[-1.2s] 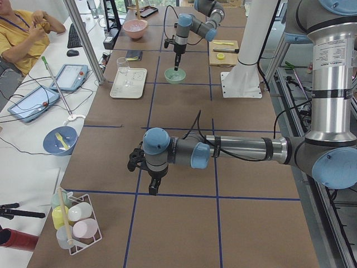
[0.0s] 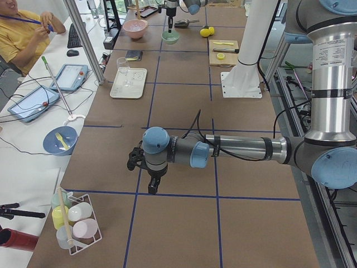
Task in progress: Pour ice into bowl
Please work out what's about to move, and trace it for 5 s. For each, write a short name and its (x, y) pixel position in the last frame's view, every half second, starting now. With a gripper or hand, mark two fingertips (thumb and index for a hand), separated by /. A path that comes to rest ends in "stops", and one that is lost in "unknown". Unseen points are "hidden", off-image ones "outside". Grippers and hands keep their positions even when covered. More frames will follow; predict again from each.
hand on the left: (44, 23)/(49, 29) (45, 25)/(49, 30) (45, 27)/(48, 31) (41, 27)/(46, 29) (37, 26)/(44, 27) (35, 27)/(42, 27) (35, 28)/(41, 27) stops
hand on the right: (47, 23)/(44, 26) (46, 24)/(43, 26) (45, 24)/(42, 26) (42, 23)/(38, 24) (39, 21)/(35, 23) (38, 22)/(34, 24) (38, 23)/(35, 25) (37, 22)/(34, 24) (36, 20)/(32, 21) stops
robot's right gripper: (171, 33)/(171, 32) (177, 31)/(177, 31) (177, 33)/(177, 33) (176, 34)/(176, 33) (172, 25)/(171, 21) (176, 2)/outside (182, 0)/outside (182, 1)/outside (183, 2)/outside (180, 2)/outside (180, 4)/outside

